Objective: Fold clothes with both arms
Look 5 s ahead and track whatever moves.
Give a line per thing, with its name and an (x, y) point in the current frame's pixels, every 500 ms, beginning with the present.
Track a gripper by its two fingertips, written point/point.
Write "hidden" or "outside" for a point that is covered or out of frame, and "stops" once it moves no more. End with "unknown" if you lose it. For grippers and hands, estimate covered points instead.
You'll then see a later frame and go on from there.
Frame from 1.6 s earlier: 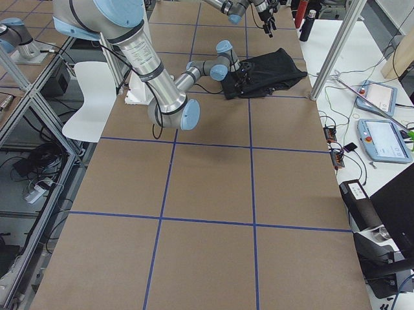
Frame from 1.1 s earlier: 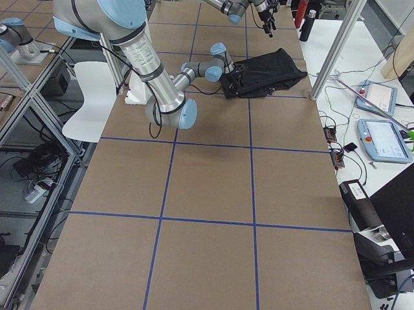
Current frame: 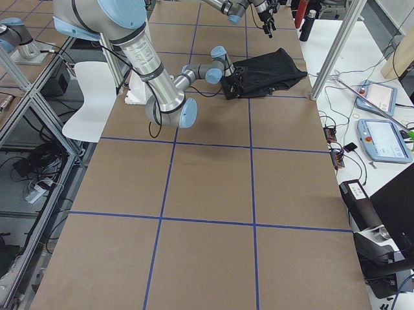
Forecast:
black garment: (261, 76) (258, 77) (254, 79) (250, 80) (245, 82) (240, 84) stops
robot's right gripper: (242, 92)/(240, 98) (242, 93)/(241, 94) (237, 94)/(237, 94) (213, 92)/(213, 92) (207, 91)/(207, 91) (207, 89)/(206, 91) (216, 81)/(214, 90) (229, 79)/(227, 87) (233, 89)/(232, 94) (233, 91)/(232, 96) (233, 94)/(233, 98)

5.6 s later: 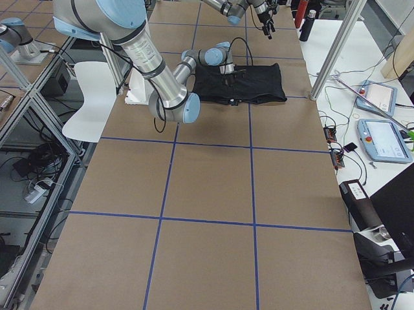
robot's left gripper: (273, 33)/(270, 40) (273, 33)/(270, 40) (268, 34)/(266, 40) (243, 39)/(241, 42) (222, 48)/(221, 52) (212, 55)/(211, 62) (204, 60)/(202, 67) (201, 62)/(199, 69) (201, 63)/(199, 70) (201, 66)/(199, 70) (201, 67)/(200, 69)
robot's right gripper: (232, 102)/(233, 106) (231, 95)/(231, 99) (226, 75)/(225, 83) (224, 76)/(224, 87) (224, 79)/(224, 90) stops

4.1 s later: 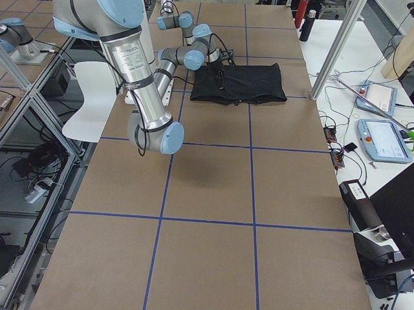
robot's right gripper: (224, 79)/(223, 90) (224, 79)/(223, 90) (224, 79)/(223, 90) (224, 79)/(223, 90) (224, 79)/(223, 91) (224, 79)/(223, 90) (224, 80)/(223, 91) (228, 84)/(225, 95) (227, 88)/(223, 98) (223, 93)/(219, 102) (221, 94)/(218, 102)

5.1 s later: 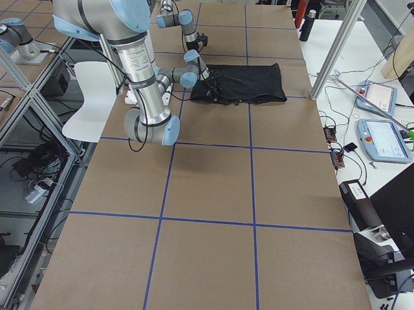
black garment: (239, 84) (239, 84) (239, 84) (239, 84) (238, 84) (237, 84) (231, 83) (223, 82) (227, 84) (232, 85) (237, 86)
robot's left gripper: (199, 68)/(199, 68) (199, 68)/(199, 68) (199, 68)/(199, 68) (199, 68)/(199, 68) (199, 68)/(199, 68) (198, 67)/(198, 67) (194, 55)/(194, 55) (194, 46)/(193, 46) (210, 50)/(210, 50) (228, 47)/(228, 47) (242, 51)/(242, 51)
robot's right gripper: (221, 95)/(218, 102) (221, 96)/(218, 103) (220, 97)/(218, 102) (219, 98)/(218, 99) (218, 97)/(217, 99) (217, 97)/(217, 97) (204, 89)/(204, 90) (200, 82)/(199, 83) (214, 84)/(213, 85) (224, 88)/(224, 88) (231, 89)/(231, 90)

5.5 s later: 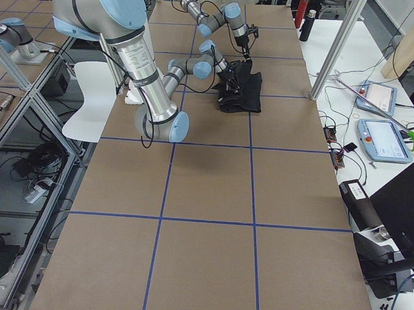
robot's left gripper: (249, 62)/(249, 62) (255, 70)/(255, 70) (259, 70)/(259, 70) (262, 59)/(262, 64) (258, 43)/(255, 50) stops
robot's right gripper: (239, 93)/(239, 94) (245, 99)/(245, 99) (248, 102)/(248, 102) (251, 88)/(248, 97) (244, 75)/(240, 85) (230, 81)/(230, 88) (226, 88)/(228, 92) (225, 92)/(226, 94) (226, 93)/(226, 93) (241, 89)/(241, 89) (262, 96)/(262, 96)

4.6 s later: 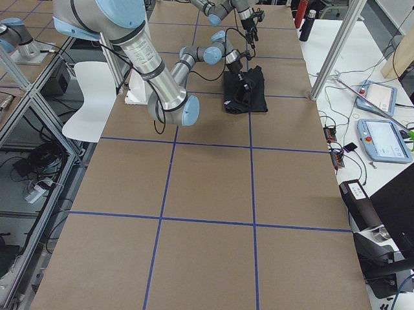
robot's right gripper: (247, 89)/(247, 90) (267, 99)/(267, 100) (273, 90)/(274, 95) (263, 80)/(263, 88) (241, 87)/(242, 93) (237, 87)/(238, 91) (235, 91)/(239, 94) (235, 92)/(239, 94) (243, 94)/(243, 94) (259, 97)/(259, 97) (266, 98)/(266, 99)

